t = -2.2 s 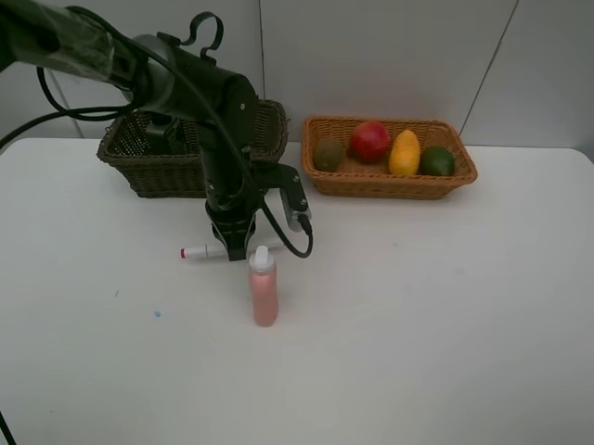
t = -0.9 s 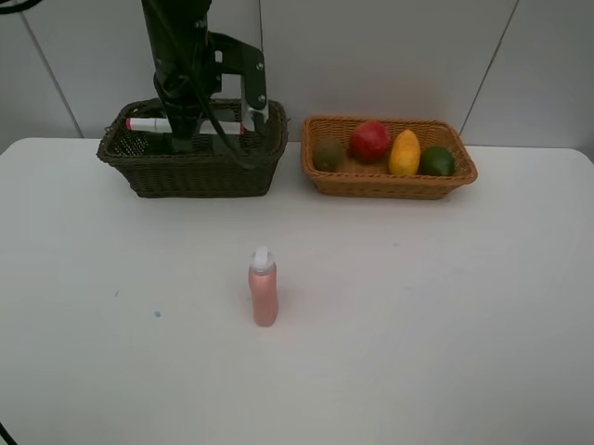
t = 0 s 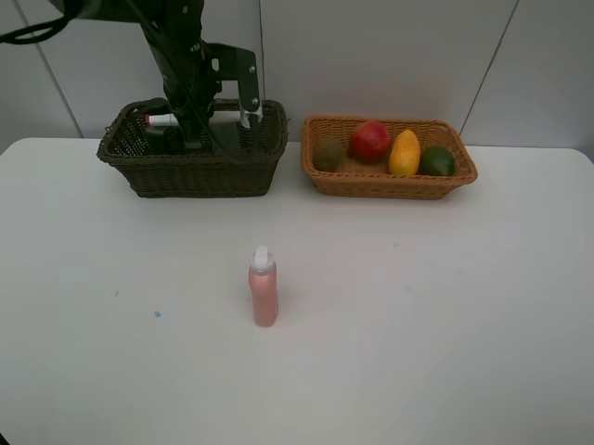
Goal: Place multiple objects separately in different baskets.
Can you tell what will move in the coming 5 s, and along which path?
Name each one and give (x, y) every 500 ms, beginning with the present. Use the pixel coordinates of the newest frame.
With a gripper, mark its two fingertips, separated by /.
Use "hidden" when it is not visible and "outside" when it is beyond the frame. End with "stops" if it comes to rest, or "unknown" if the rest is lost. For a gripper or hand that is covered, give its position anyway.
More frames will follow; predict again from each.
black robot gripper: (194, 122)/(193, 142) (198, 121)/(197, 150) (199, 121)/(199, 151) (186, 116)/(204, 141) (173, 110)/(209, 131) (160, 104)/(214, 121) (182, 147)/(240, 162) (204, 191)/(267, 205) (227, 236)/(294, 249) (232, 261)/(295, 273) (231, 286)/(291, 300)

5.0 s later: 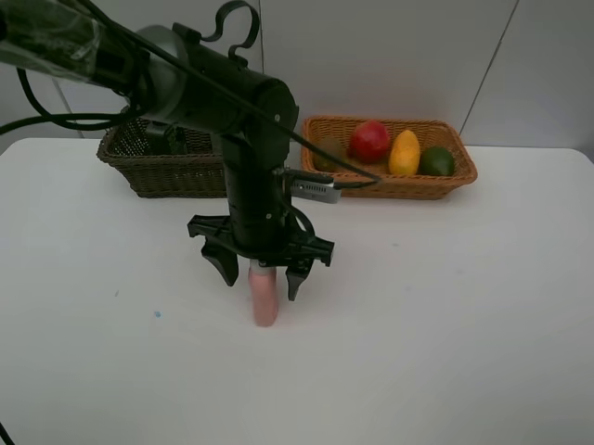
pink bottle with white cap: (264, 287) (262, 288) (259, 290) (256, 274) (246, 230) (236, 186) (211, 97) (217, 96) (234, 123) (237, 133) (241, 143)
black robot gripper: (231, 286)/(291, 300) (237, 287)/(284, 299) (245, 287)/(275, 298) (243, 271)/(272, 283) (235, 225)/(263, 238) (226, 180)/(253, 194) (202, 93)/(226, 108) (209, 92)/(228, 105) (229, 119)/(245, 131) stops

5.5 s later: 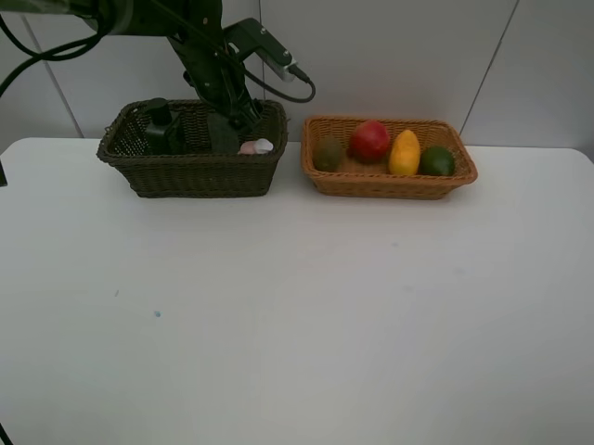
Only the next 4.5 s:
black robot gripper: (227, 117)/(248, 134) (215, 107)/(233, 122) (192, 109)/(208, 121) (128, 150)/(146, 161) (58, 197)/(78, 210) outside outside outside outside outside

